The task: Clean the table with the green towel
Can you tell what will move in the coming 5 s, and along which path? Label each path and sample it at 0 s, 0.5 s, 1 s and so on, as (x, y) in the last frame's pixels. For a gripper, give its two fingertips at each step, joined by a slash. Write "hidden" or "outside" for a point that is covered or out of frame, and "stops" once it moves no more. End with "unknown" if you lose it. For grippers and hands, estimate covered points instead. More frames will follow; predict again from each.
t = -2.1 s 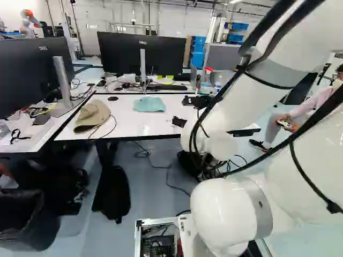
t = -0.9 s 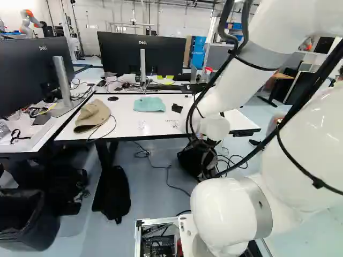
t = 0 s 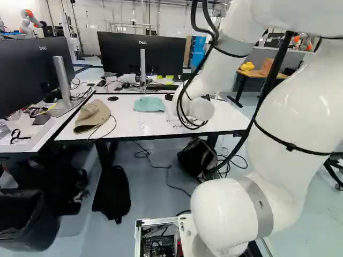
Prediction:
green towel: (150, 104) (150, 104) (150, 104) (150, 104) (150, 104) (150, 104) (150, 104) (151, 103) (152, 101) (152, 98) (150, 95)
robot's right gripper: (169, 95)/(189, 95) (165, 92)/(184, 92) (161, 91)/(179, 90) (156, 92)/(174, 92) (151, 97)/(168, 96) (146, 103)/(163, 101) (147, 105)/(162, 103) (153, 104)/(156, 104) (153, 100)/(156, 100) (153, 95)/(156, 95) (153, 92)/(155, 92)

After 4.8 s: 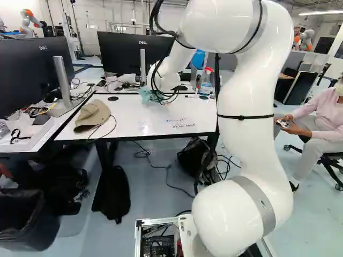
green towel: (151, 95) (148, 95) (143, 97) (139, 101) (137, 105) (136, 109) (136, 112) (137, 116) (139, 121) (141, 126) (144, 131)
robot's right gripper: (153, 93)/(156, 92) (149, 93)/(152, 93) (144, 95)/(147, 95) (140, 98)/(143, 98) (140, 102)/(143, 101) (139, 106)/(142, 105) (139, 109)/(143, 109) (140, 112)/(143, 111) (142, 118)/(145, 117) (144, 124)/(147, 123) (146, 130)/(150, 129)

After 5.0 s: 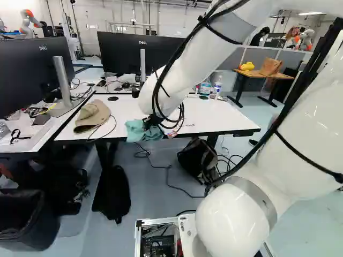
green towel: (144, 131) (144, 132) (149, 130) (151, 125) (151, 120) (147, 119) (140, 120) (139, 123) (141, 126) (143, 129) (145, 124)
robot's right gripper: (146, 130)/(150, 129) (148, 134)/(151, 133) (154, 131)/(157, 130) (156, 125)/(159, 124) (156, 120)/(159, 120) (151, 118)/(153, 118) (143, 121)/(146, 120) (137, 125)/(141, 124) (138, 130)/(142, 129) (147, 129)/(150, 128) (149, 124)/(152, 123)

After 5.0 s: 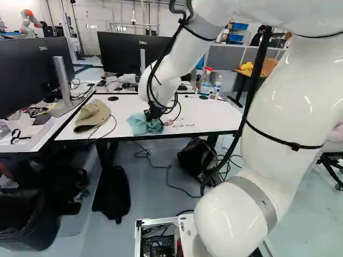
green towel: (145, 124) (145, 119) (141, 118) (137, 118) (137, 123) (137, 127) (134, 127) (127, 128) (118, 128) (114, 130) (115, 128)
robot's right gripper: (149, 124)/(152, 123) (149, 119)/(152, 119) (145, 116)/(148, 115) (140, 118)/(143, 118) (140, 123)/(143, 122) (140, 129)/(143, 128) (138, 125)/(141, 124) (128, 122)/(132, 121) (118, 124)/(122, 123) (113, 127)/(117, 125) (113, 126)/(117, 124)

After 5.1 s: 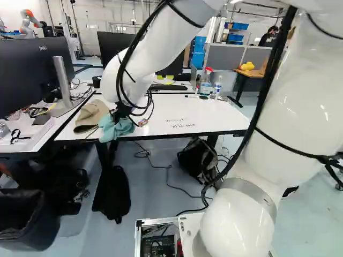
green towel: (115, 127) (125, 123) (135, 120) (145, 120) (155, 118) (164, 115) (173, 114) (179, 114) (181, 117) (182, 120) (182, 123)
robot's right gripper: (115, 124)/(119, 123) (124, 118)/(128, 116) (135, 117)/(139, 116) (145, 116)/(149, 115) (155, 115)/(159, 114) (165, 113)/(168, 112) (173, 111)/(176, 110) (181, 110)/(184, 110) (182, 114)/(185, 114) (183, 119)/(186, 119) (183, 124)/(186, 124)

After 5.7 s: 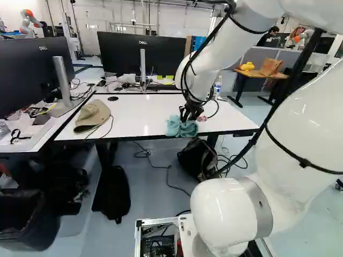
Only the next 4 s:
green towel: (182, 127) (185, 126) (188, 125) (189, 121) (190, 117) (185, 115) (180, 115) (176, 118) (172, 122)
robot's right gripper: (183, 127)/(186, 127) (184, 128)/(187, 128) (190, 126)/(193, 127) (194, 123)/(197, 123) (193, 118)/(196, 118) (188, 115)/(191, 115) (181, 115)/(184, 115) (177, 119)/(180, 119) (174, 123)/(178, 123)

